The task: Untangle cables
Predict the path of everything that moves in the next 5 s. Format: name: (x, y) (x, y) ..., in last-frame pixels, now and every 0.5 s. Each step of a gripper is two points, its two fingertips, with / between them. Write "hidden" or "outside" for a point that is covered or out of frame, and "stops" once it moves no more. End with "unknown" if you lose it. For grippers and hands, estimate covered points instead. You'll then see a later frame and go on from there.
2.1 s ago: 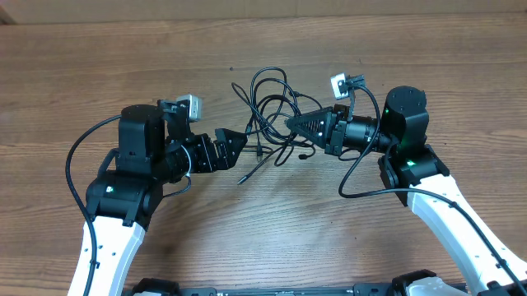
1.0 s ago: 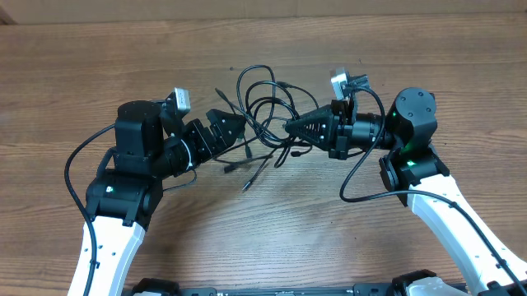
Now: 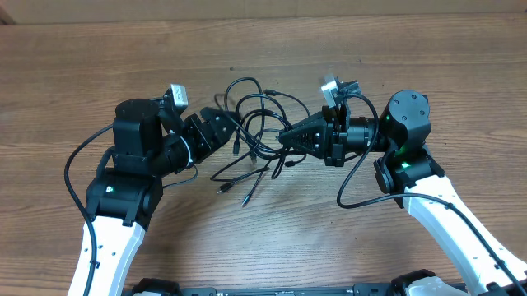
black USB cable: (259, 146) (259, 150) (263, 150) (266, 151) (266, 152) (263, 151) (263, 150) (266, 150) stops
thin black cable: (252, 130) (249, 134) (243, 134) (232, 134) (224, 132) (220, 128) (219, 125) (226, 129) (231, 138) (239, 140) (239, 140)
robot's left gripper: (224, 129)/(236, 118) (230, 124)/(230, 124) (212, 141)/(212, 141) (167, 138)/(167, 138) (136, 123)/(136, 123) (127, 106)/(127, 106) (124, 95)/(124, 95) (150, 113)/(150, 113) (166, 141)/(171, 147) (152, 127)/(188, 148) (171, 124)/(215, 141)

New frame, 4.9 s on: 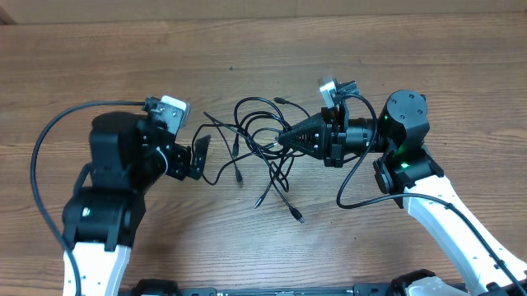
robot's left gripper: (166, 121)/(210, 139) (194, 151)/(232, 163) (207, 152)/(237, 171) (221, 154)/(238, 174) (233, 164)/(233, 165) (200, 165)/(200, 165) (185, 159)/(185, 160) (199, 138)/(200, 138) (180, 151)/(181, 151) (152, 157)/(169, 157) (143, 148)/(193, 152)

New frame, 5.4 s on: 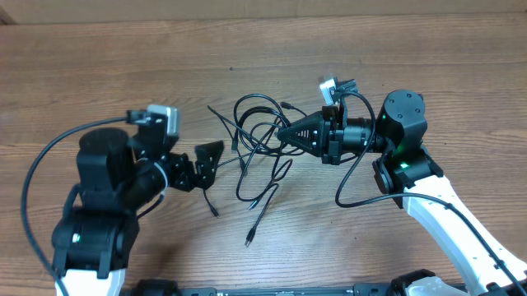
black USB cable: (263, 160) (263, 160) (263, 160) (262, 160) (261, 161) (259, 166) (258, 166) (254, 165) (248, 165) stops
thin black cable: (240, 146) (240, 146) (240, 146) (240, 146) (239, 147) (234, 152) (230, 158) (224, 161) (219, 163) (217, 166) (220, 167)
coiled black cable: (263, 127) (263, 128) (263, 129) (263, 129) (261, 131) (259, 136) (257, 135) (250, 132) (240, 130) (236, 132) (242, 132)
robot's left gripper: (183, 134)/(224, 143) (217, 125)/(247, 140) (232, 124)/(248, 133) (240, 127)/(245, 131) (236, 125)/(250, 134) (243, 130)/(243, 130) (243, 129)/(243, 129) (234, 123)/(234, 124) (216, 126)/(216, 126) (215, 126)/(215, 126) (226, 128)/(226, 128)
robot's right gripper: (280, 132)/(280, 132) (280, 132)/(280, 132) (279, 134)/(279, 134) (279, 134)/(279, 134) (275, 139)/(275, 138) (273, 141)/(273, 141) (273, 152)/(272, 131) (272, 156)/(273, 132) (270, 157)/(273, 139) (250, 174)/(256, 157) (238, 179)/(245, 165)

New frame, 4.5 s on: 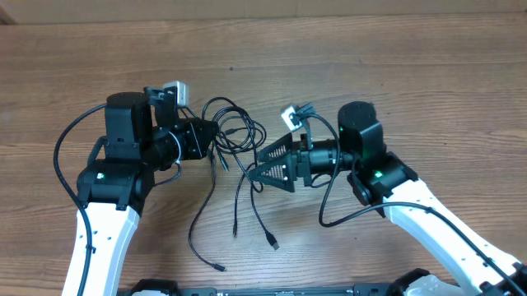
black USB cable: (245, 167) (247, 168) (250, 169) (242, 167) (235, 148) (325, 111) (393, 103) (412, 91) (422, 77) (440, 49) (470, 32)
thin black cable: (217, 166) (220, 167) (229, 169) (217, 174) (190, 181) (187, 179) (190, 179) (192, 179) (193, 179) (196, 178) (201, 174)
coiled black cable: (236, 132) (242, 132) (246, 135) (231, 142) (200, 160) (195, 159) (196, 159) (199, 159) (202, 159) (206, 158) (212, 154)
robot's left gripper: (215, 126)/(215, 126) (226, 128)/(226, 128) (231, 130)/(232, 130) (215, 139)/(215, 139) (186, 156)/(186, 156) (181, 157)/(182, 157) (181, 157)/(181, 157) (179, 156)/(179, 156) (188, 156)/(188, 156) (191, 152)/(191, 152) (197, 151)/(197, 151)
robot's right gripper: (250, 174)/(256, 157) (238, 179)/(245, 165) (241, 169)/(241, 169) (235, 162)/(235, 162) (274, 119)/(274, 119) (403, 60)/(403, 60) (496, 57)/(496, 57) outside (515, 53)/(515, 53) outside outside

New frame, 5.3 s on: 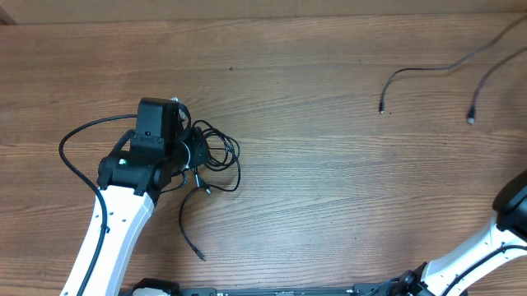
black USB cable: (486, 51) (492, 93) (495, 95) (496, 100) (499, 108) (501, 112) stops
thin black cable: (205, 171) (207, 169) (208, 169) (209, 169) (213, 169) (220, 167) (229, 161) (232, 155) (233, 156) (234, 158) (231, 160)
coiled black cable: (217, 150) (218, 148) (220, 147) (221, 147) (225, 148) (232, 147) (242, 141) (245, 135) (246, 135) (245, 138) (240, 140)
robot's left gripper: (201, 146)/(202, 146) (203, 143)/(203, 143) (204, 143)/(204, 143) (205, 143)/(205, 143) (208, 143)/(208, 143) (217, 143)/(217, 143) (228, 130)/(229, 130) (230, 129)/(230, 129) (230, 129)/(230, 129) (236, 134)/(237, 134) (237, 134)/(237, 134)
robot's right gripper: outside outside outside outside outside outside (382, 81)/(406, 92) (294, 127)/(313, 111) (272, 150)/(281, 131) (265, 144)/(269, 131) (267, 136)/(267, 136)

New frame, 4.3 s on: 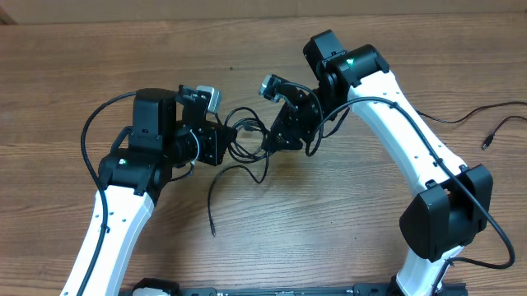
thin black cable: (235, 157) (232, 159) (229, 161) (226, 163) (220, 167) (223, 167) (231, 164) (240, 162) (243, 154) (245, 153) (211, 162)
coiled black cable: (247, 137) (242, 139) (236, 141) (231, 143) (227, 145) (231, 145) (242, 145) (253, 144) (255, 134) (258, 135) (220, 146)
robot's left gripper: (235, 133)/(235, 133) (237, 134)/(237, 134) (227, 136)/(228, 136) (200, 151)/(200, 151) (201, 147)/(201, 147) (231, 135)/(231, 135) (239, 137)/(239, 137) (236, 135)/(236, 135) (238, 127)/(238, 127) (236, 128)/(236, 128) (204, 139)/(204, 139)
robot's right gripper: (266, 146)/(272, 131) (266, 138)/(267, 135) (267, 138)/(267, 138) (264, 137)/(264, 137) (266, 139)/(272, 129) (265, 135)/(273, 124) (266, 133)/(271, 125) (268, 130)/(268, 130) (266, 137)/(272, 127) (270, 132)/(270, 132) (270, 132)/(270, 132)

